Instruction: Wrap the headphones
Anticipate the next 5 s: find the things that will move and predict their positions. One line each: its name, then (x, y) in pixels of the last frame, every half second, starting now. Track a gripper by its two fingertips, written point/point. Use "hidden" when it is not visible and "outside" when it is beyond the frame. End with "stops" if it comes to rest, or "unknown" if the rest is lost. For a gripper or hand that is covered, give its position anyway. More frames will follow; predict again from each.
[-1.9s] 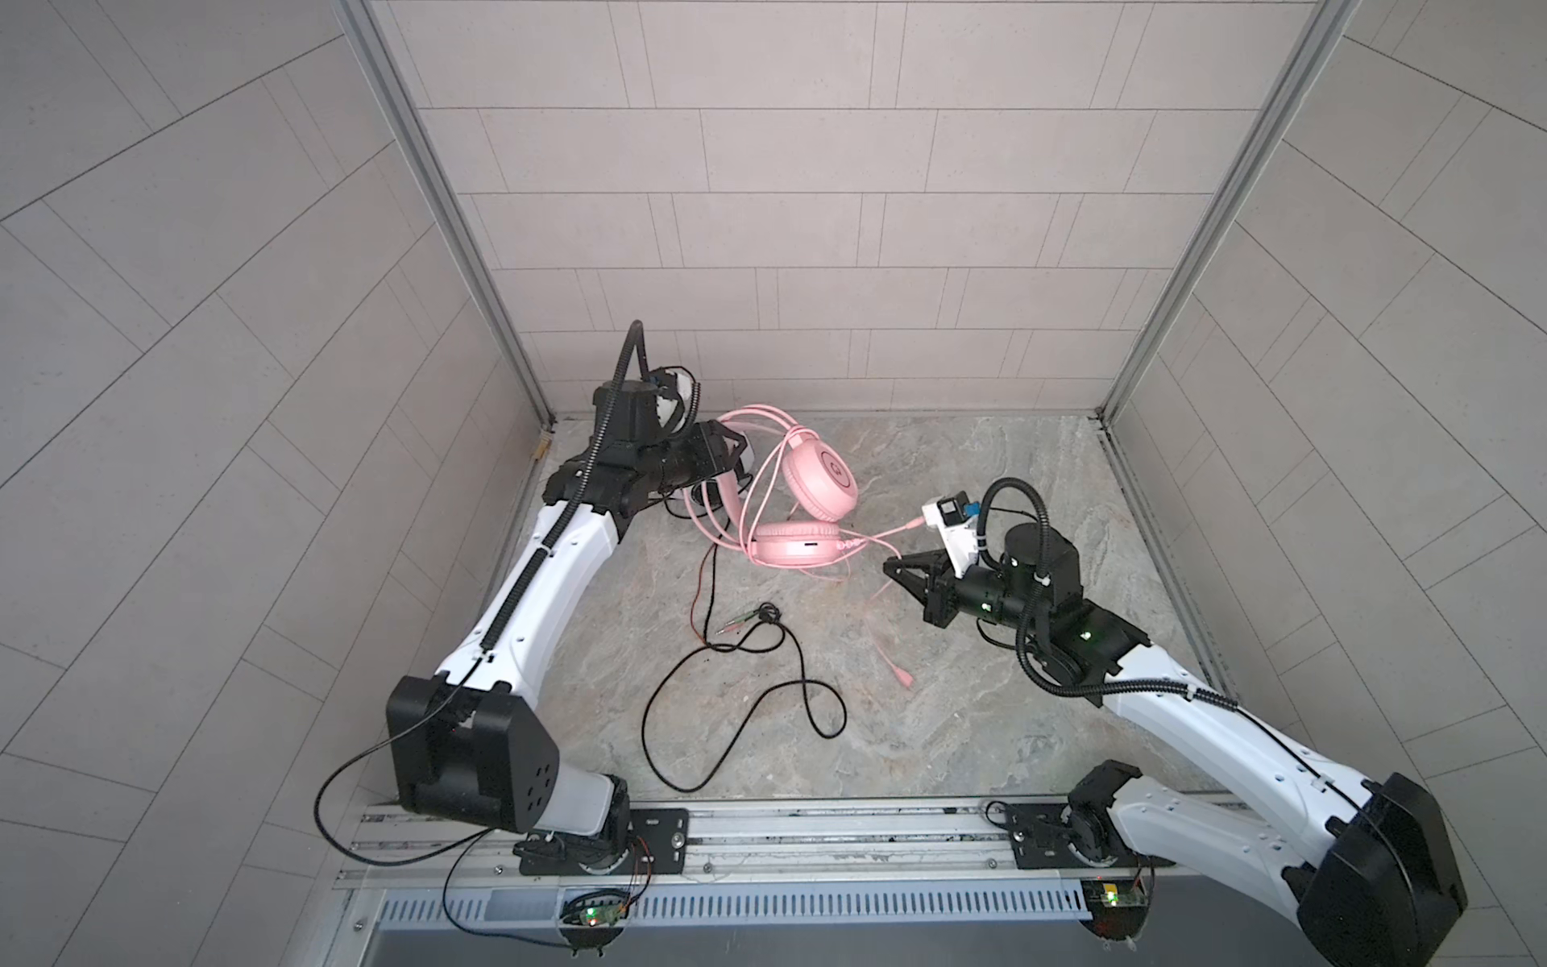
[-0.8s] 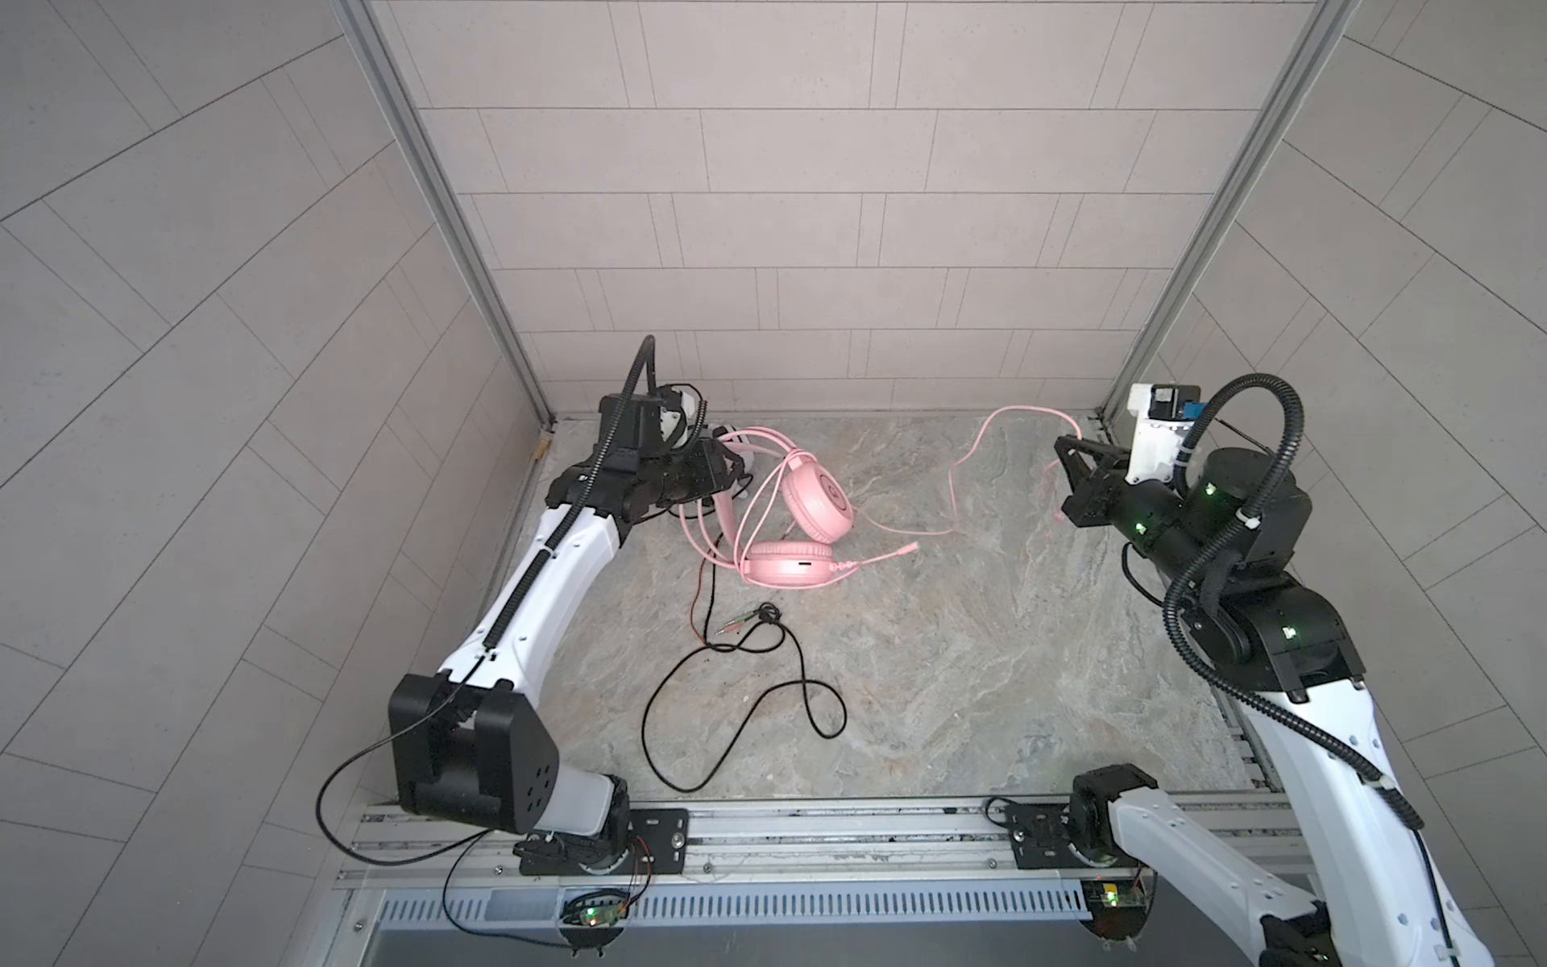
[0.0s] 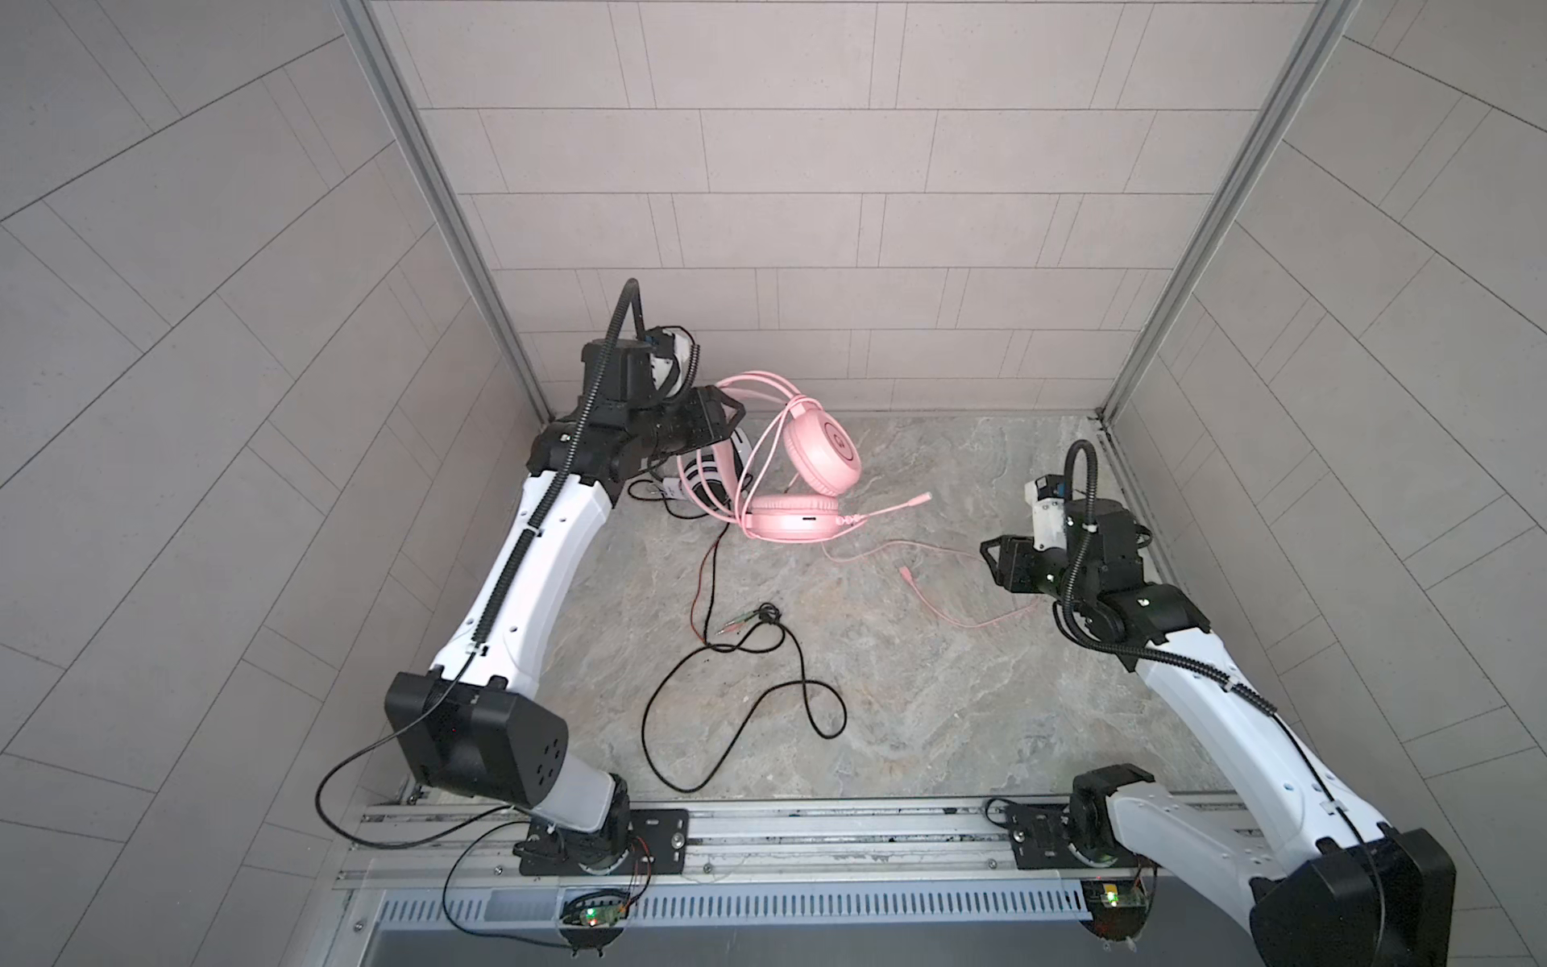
pink headphones: (778, 462) (800, 457) (795, 450) (795, 450) (799, 441) (802, 432) (805, 423) (803, 414) (794, 393) (788, 378) (785, 410)
left gripper: (745, 409)/(732, 425) (769, 401)/(754, 416) (766, 392)/(752, 406) (764, 394)/(752, 409) (766, 388)/(753, 402) (769, 381)/(755, 396) (771, 375)/(757, 389) (762, 368)/(750, 382) (739, 363)/(731, 380) (728, 347)/(726, 368) (726, 383)/(724, 401)
right gripper: (981, 544)/(986, 556) (877, 558)/(906, 595) (832, 566)/(863, 600) (834, 566)/(865, 602) (834, 570)/(857, 597) (834, 574)/(849, 592) (834, 578)/(841, 587) (811, 594)/(816, 601) (787, 588)/(790, 597) (761, 572)/(763, 579) (793, 541)/(796, 551)

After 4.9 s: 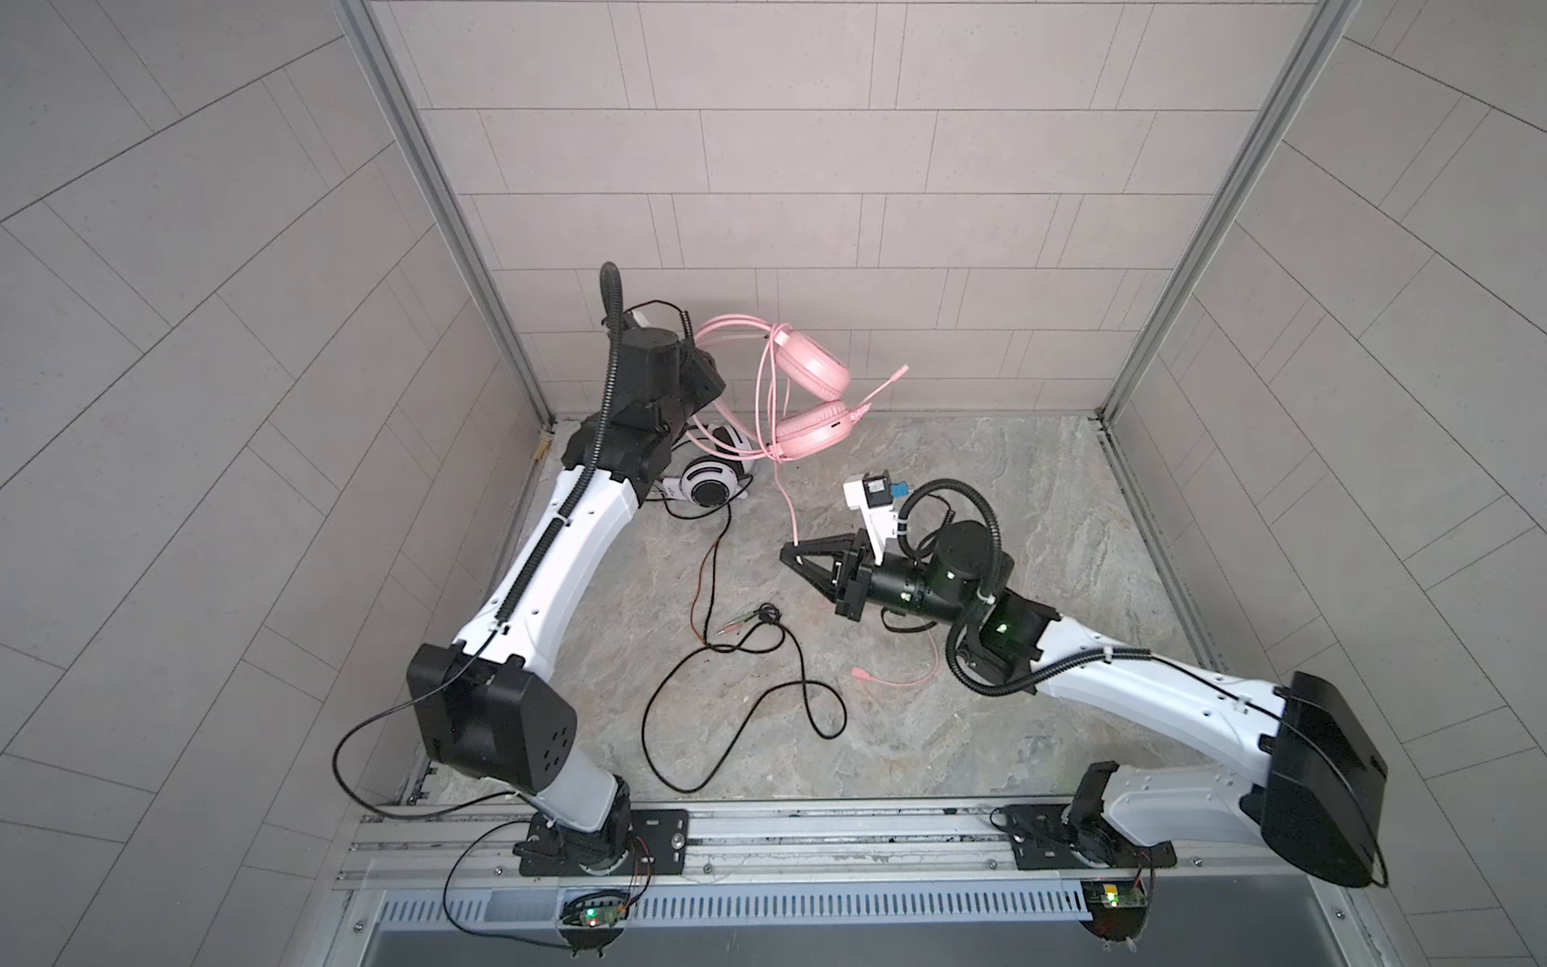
pink headphones: (778, 394) (813, 473) (826, 520) (815, 562) (793, 546) (803, 571) (801, 550) (802, 525) (808, 480) (812, 445) (793, 427)
left gripper: (715, 370)/(715, 389) (769, 434)/(759, 448) (798, 473)/(783, 485) (804, 500)/(787, 512) (793, 496)/(778, 508) (805, 505)/(788, 513) (794, 486)/(777, 494) (785, 463)/(768, 471) (780, 421)/(766, 430) (778, 382)/(764, 392) (753, 368)/(741, 380)
right gripper: (781, 549)/(783, 558) (843, 509)/(847, 519) (886, 490)/(890, 500) (897, 486)/(902, 493) (906, 486)/(911, 493) (923, 467)/(935, 491) (927, 508)/(942, 536) (916, 555)/(936, 587) (849, 604)/(882, 643) (812, 591)/(830, 615) (876, 558)/(881, 566)

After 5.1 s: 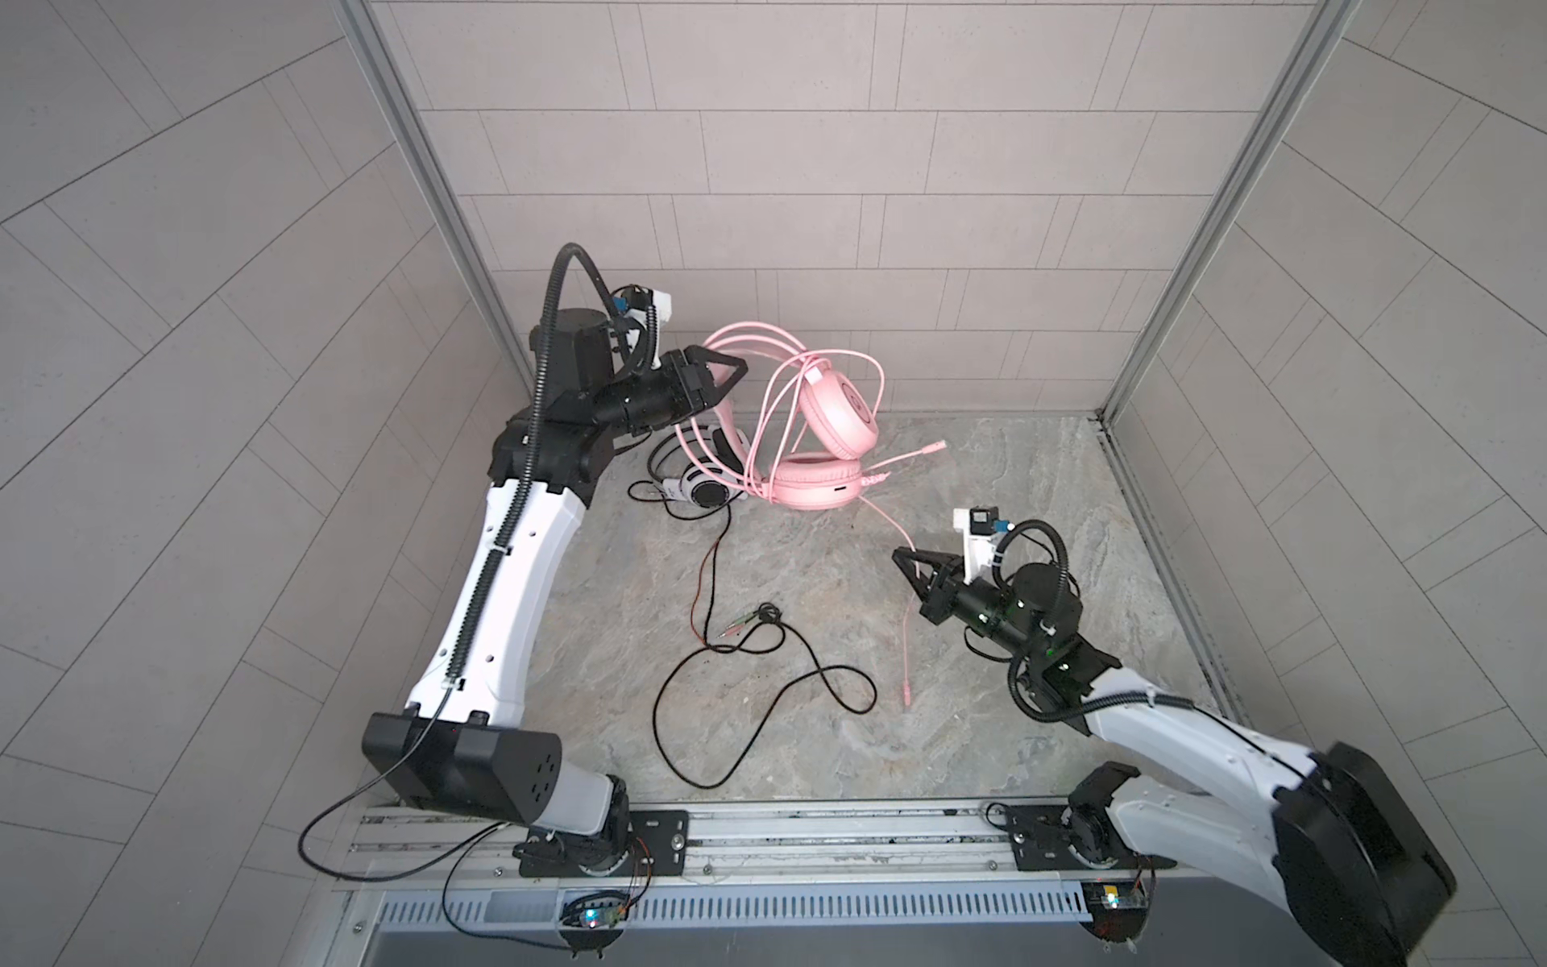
pink headphones: (788, 423) (795, 411) (796, 413) (805, 404) (816, 395) (810, 444) (831, 500) (850, 534) (858, 552) (866, 569) (860, 606)
left gripper: (747, 365)/(735, 377) (752, 353)/(740, 365) (752, 358)/(740, 368) (753, 359)/(741, 371) (758, 364)/(748, 379) (767, 410)/(758, 424) (797, 462)/(785, 475) (826, 498)/(810, 509) (840, 520)/(823, 529) (851, 540)/(834, 547) (849, 556)/(832, 561)
right gripper: (892, 551)/(897, 558) (933, 558)/(938, 566) (923, 557)/(928, 564) (875, 536)/(880, 544) (815, 547)/(818, 557) (807, 547)/(811, 555) (858, 533)/(863, 541) (896, 526)/(901, 533) (906, 527)/(911, 534) (916, 527)/(921, 534) (930, 488)/(935, 496)

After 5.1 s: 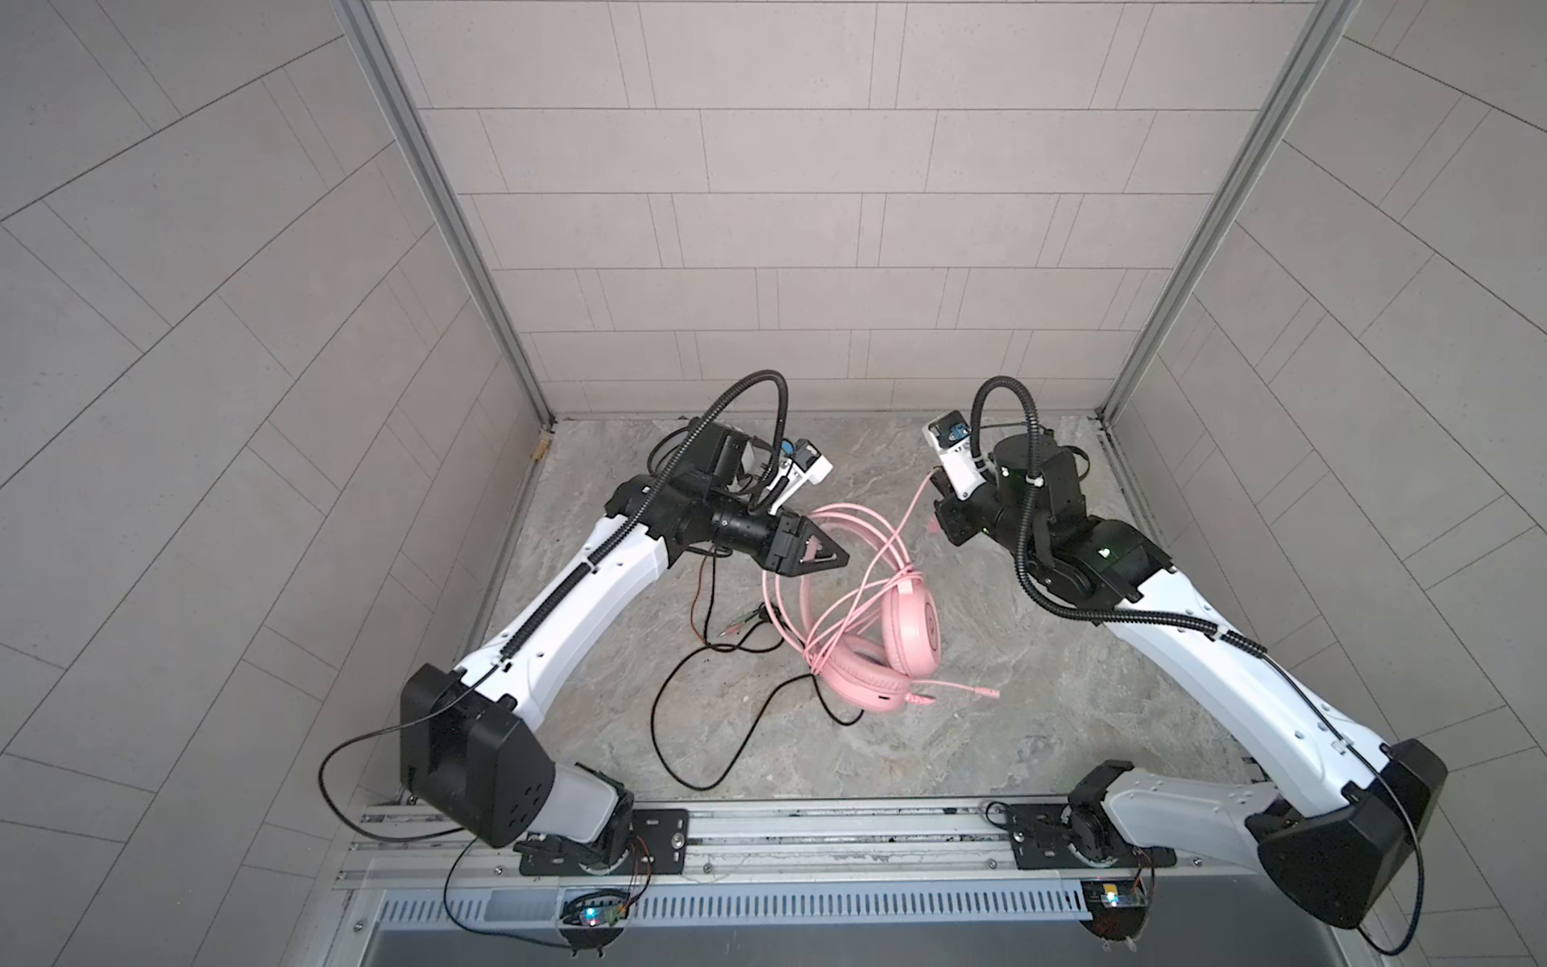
pink headphones: (858, 614) (887, 517) (892, 476) (870, 425) (880, 433) (896, 470) (909, 515) (910, 525) (909, 525) (913, 516) (906, 505)
left gripper: (848, 558)/(832, 563) (851, 467)/(836, 474) (846, 423)/(832, 433) (815, 377)/(803, 387) (831, 389)/(820, 402) (855, 433)/(845, 447) (866, 491)/(856, 506) stops
right gripper: (933, 479)/(938, 486) (960, 503)/(964, 510) (957, 517)/(962, 525) (940, 496)/(943, 503) (925, 500)/(928, 507) (936, 530)/(941, 538) (958, 562)/(965, 571) (969, 573)/(977, 582) (978, 580)/(986, 587) (963, 571)/(966, 583) (950, 554)/(955, 566)

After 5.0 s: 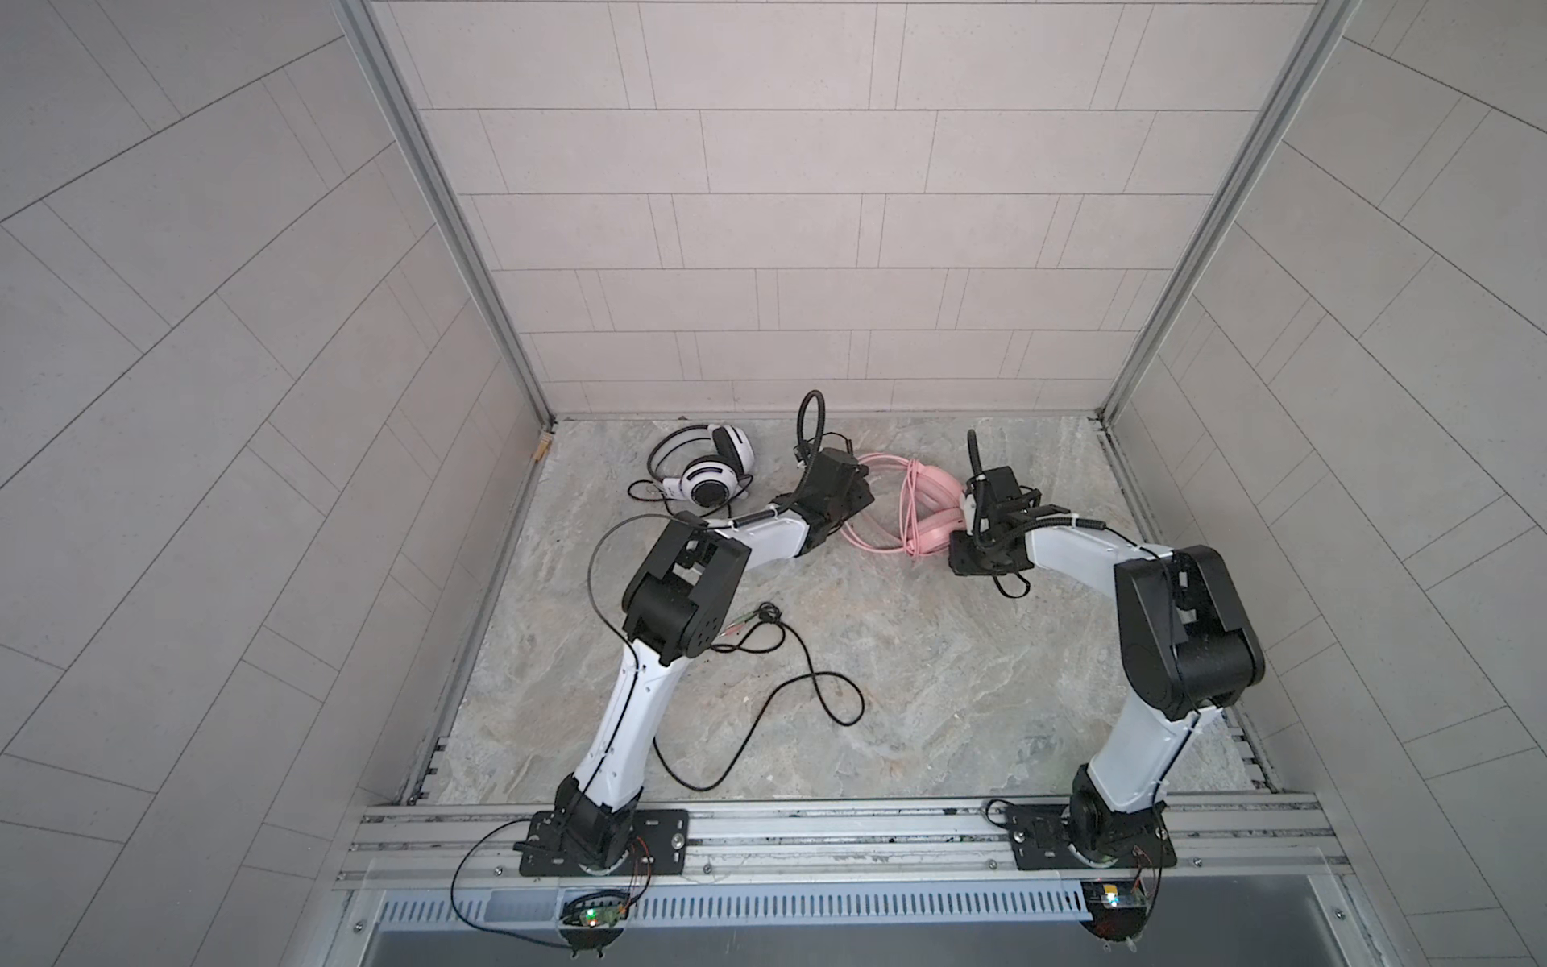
pink headphones: (906, 505) (899, 508) (887, 505) (896, 503) (906, 501) (947, 494) stops
left gripper: (870, 491)/(861, 505) (880, 496)/(868, 508) (870, 476)/(865, 496) (869, 493)/(865, 511) (868, 509)/(865, 526) (929, 515)/(924, 532) (811, 445)/(813, 471) (715, 455)/(705, 477) (676, 458)/(660, 478) stops
right gripper: (950, 554)/(955, 566) (943, 537)/(945, 549) (935, 525)/(938, 537) (953, 519)/(955, 532) (971, 513)/(973, 527) (981, 524)/(983, 536) (943, 527)/(948, 539) (912, 557)/(920, 583) (900, 568)/(910, 601) stops

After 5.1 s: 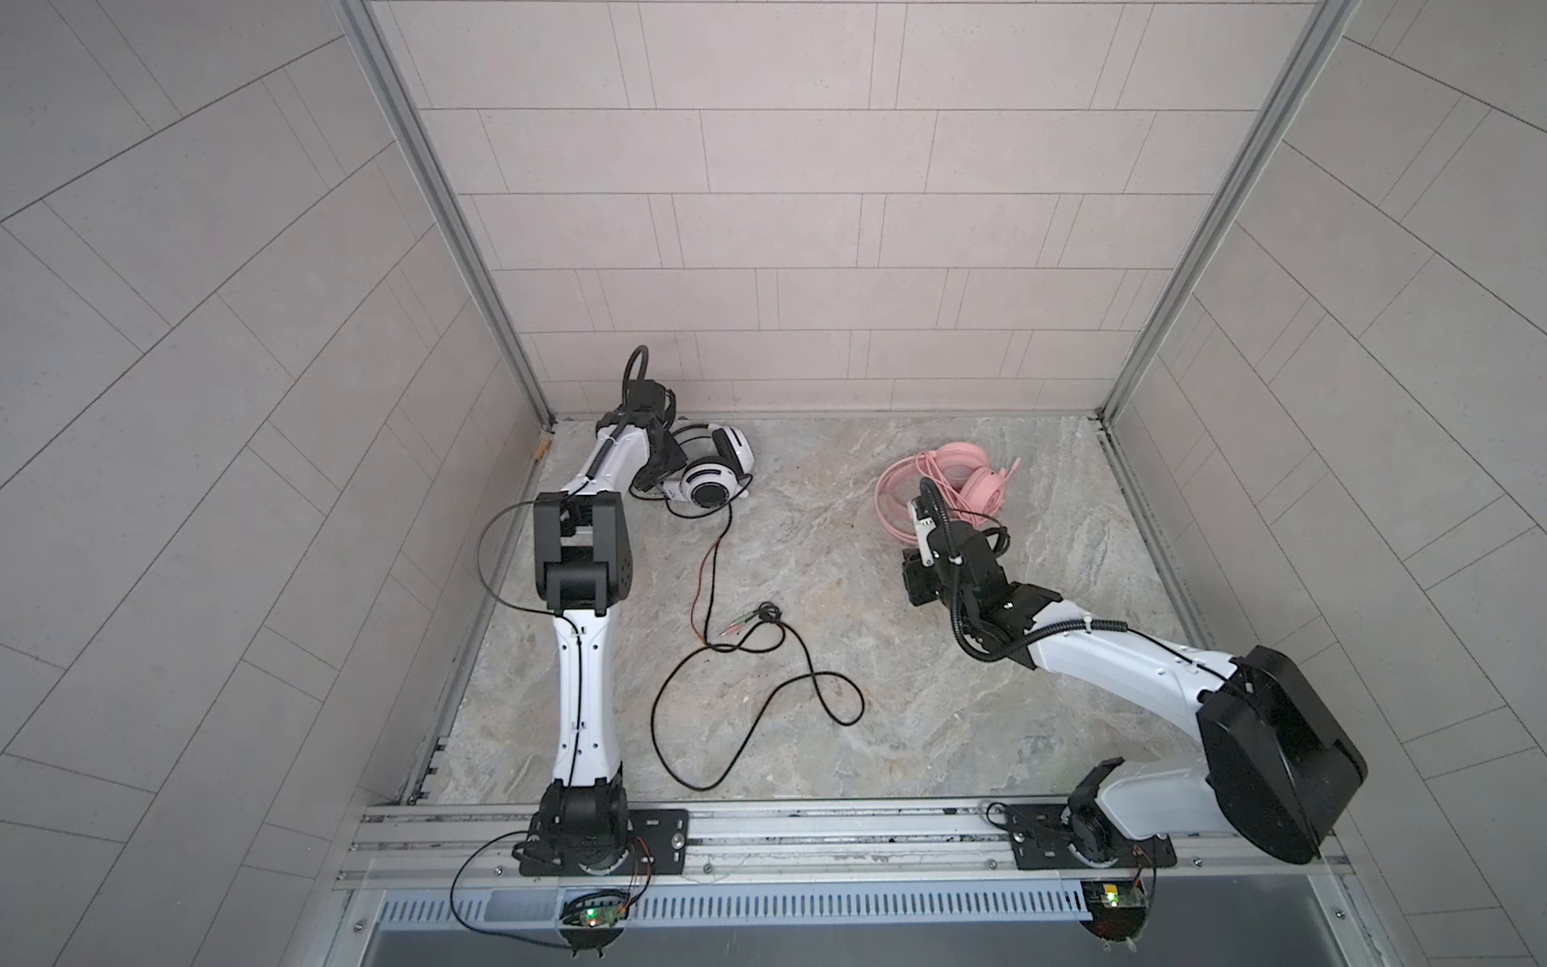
black and white headphones: (703, 467) (718, 476) (783, 519) (799, 583) (808, 602) (795, 600) (817, 608) (827, 604) (829, 595) (817, 573) (776, 515)
left gripper: (679, 454)/(662, 474) (682, 467)/(670, 479) (742, 506)/(730, 516) (762, 564)/(749, 573) (777, 584)/(765, 593) (766, 592)/(752, 602) (775, 593)/(756, 604) (788, 592)/(767, 601) (786, 595)/(767, 602) (768, 570)/(753, 579) (725, 508)/(720, 525)
right gripper: (904, 561)/(914, 600) (904, 561)/(914, 600) (893, 558)/(906, 600) (846, 561)/(868, 601) (817, 576)/(839, 610) (815, 580)/(827, 612) (828, 583)/(841, 612) (845, 579)/(861, 610) (848, 571)/(866, 606) (855, 561)/(876, 605) (882, 563)/(897, 607)

